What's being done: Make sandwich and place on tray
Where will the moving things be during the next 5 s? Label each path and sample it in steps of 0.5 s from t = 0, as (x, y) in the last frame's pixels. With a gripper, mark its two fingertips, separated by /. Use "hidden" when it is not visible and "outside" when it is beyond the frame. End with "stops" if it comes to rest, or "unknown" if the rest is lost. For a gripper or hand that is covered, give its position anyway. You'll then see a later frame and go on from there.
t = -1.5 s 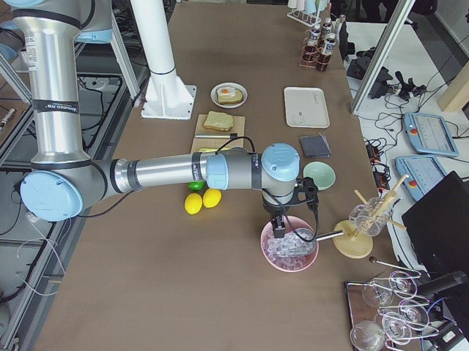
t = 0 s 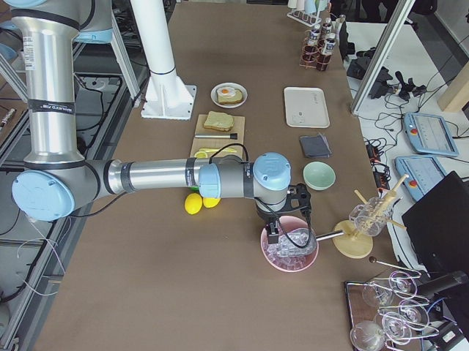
robot's left gripper: outside outside outside outside outside outside outside outside outside (268, 3)/(268, 7) (265, 21)/(267, 22)
robot's right gripper: (267, 211)/(271, 238) (267, 211)/(271, 238) (267, 211)/(271, 238) (267, 211)/(271, 237) (266, 210)/(270, 237) (265, 210)/(269, 237) (265, 210)/(269, 236) (266, 208)/(270, 234) (273, 187)/(280, 211) (276, 154)/(281, 177) (266, 127)/(267, 148)

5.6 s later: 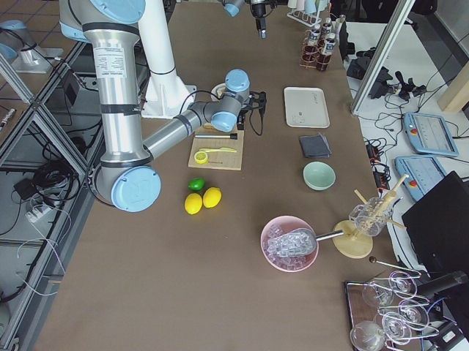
plain bread slice: (218, 121) (218, 121) (218, 121) (218, 121) (218, 121) (220, 117) (224, 106) (228, 96) (231, 89) stops
robot's left gripper: (260, 39)/(262, 39) (257, 46)/(259, 47) (256, 47)/(259, 48) (257, 47)/(259, 48) (257, 47)/(259, 48) (257, 47)/(259, 49) (258, 48)/(260, 50) stops
robot's right gripper: (242, 109)/(241, 127) (228, 108)/(227, 124) (220, 113)/(219, 127) (215, 121)/(215, 129) (214, 124)/(214, 132) (216, 126)/(216, 128) (222, 113)/(222, 114) (227, 96)/(227, 97) (231, 88)/(231, 89) (232, 92)/(232, 93) (228, 95)/(228, 95)

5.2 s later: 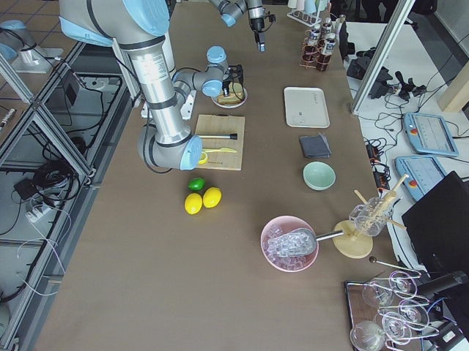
robot's left gripper: (258, 51)/(261, 52) (258, 51)/(261, 52) (259, 51)/(261, 53) (259, 52)/(262, 53) (254, 56)/(256, 58) (244, 65)/(245, 67) (233, 76)/(233, 77) (228, 81)/(228, 82) (228, 84)/(228, 85) stops
robot's right gripper: (227, 94)/(227, 95) (227, 95)/(227, 96) (227, 92)/(228, 98) (231, 79)/(233, 94) (243, 74)/(245, 90) (255, 77)/(255, 94) (259, 80)/(258, 97) stops

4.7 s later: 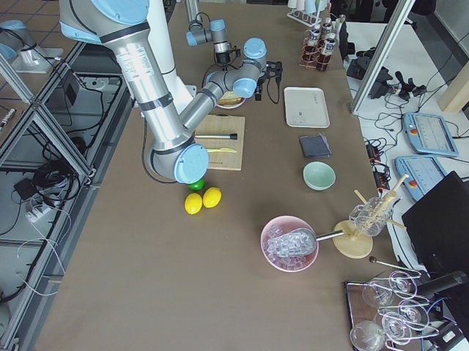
plain bread slice: (229, 91) (232, 89) (254, 84) (281, 86) (294, 91) (306, 96) stops
round white plate: (229, 95) (231, 93) (253, 88) (280, 90) (293, 94) (305, 99) stops
bread slice with fried egg: (229, 95) (232, 93) (254, 88) (281, 91) (293, 95) (305, 99) stops
robot's left gripper: (228, 87)/(228, 87) (231, 85)/(231, 85) (245, 79)/(245, 79) (267, 83)/(267, 83) (287, 89)/(288, 89) (291, 93)/(292, 93) (289, 94)/(293, 94) (290, 89)/(297, 89) (281, 77)/(292, 78) (268, 54)/(277, 58) (270, 29)/(274, 36)
robot's right gripper: (260, 82)/(259, 99) (260, 82)/(259, 99) (260, 82)/(260, 99) (261, 82)/(260, 99) (262, 82)/(261, 99) (262, 81)/(262, 98) (263, 81)/(262, 98) (265, 81)/(264, 99) (269, 84)/(267, 101) (281, 101)/(282, 117) (289, 145)/(297, 160)

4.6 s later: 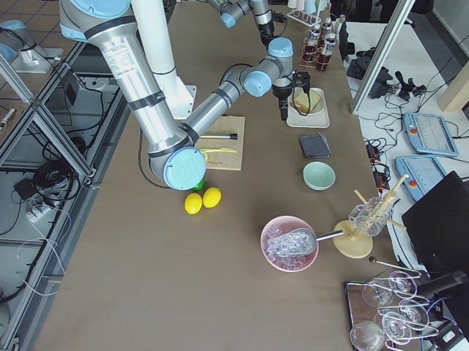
robot's left gripper: (268, 52)/(276, 56) (271, 26)/(273, 33) outside outside outside outside outside stops
robot's right gripper: (282, 104)/(284, 120) (289, 150)/(298, 166) (273, 200)/(283, 221) (246, 234)/(250, 260) (249, 243)/(251, 271) (251, 240)/(252, 268) (253, 239)/(254, 267) (257, 236)/(259, 264) (259, 229)/(262, 257) (263, 224)/(266, 252) (264, 222)/(267, 250)

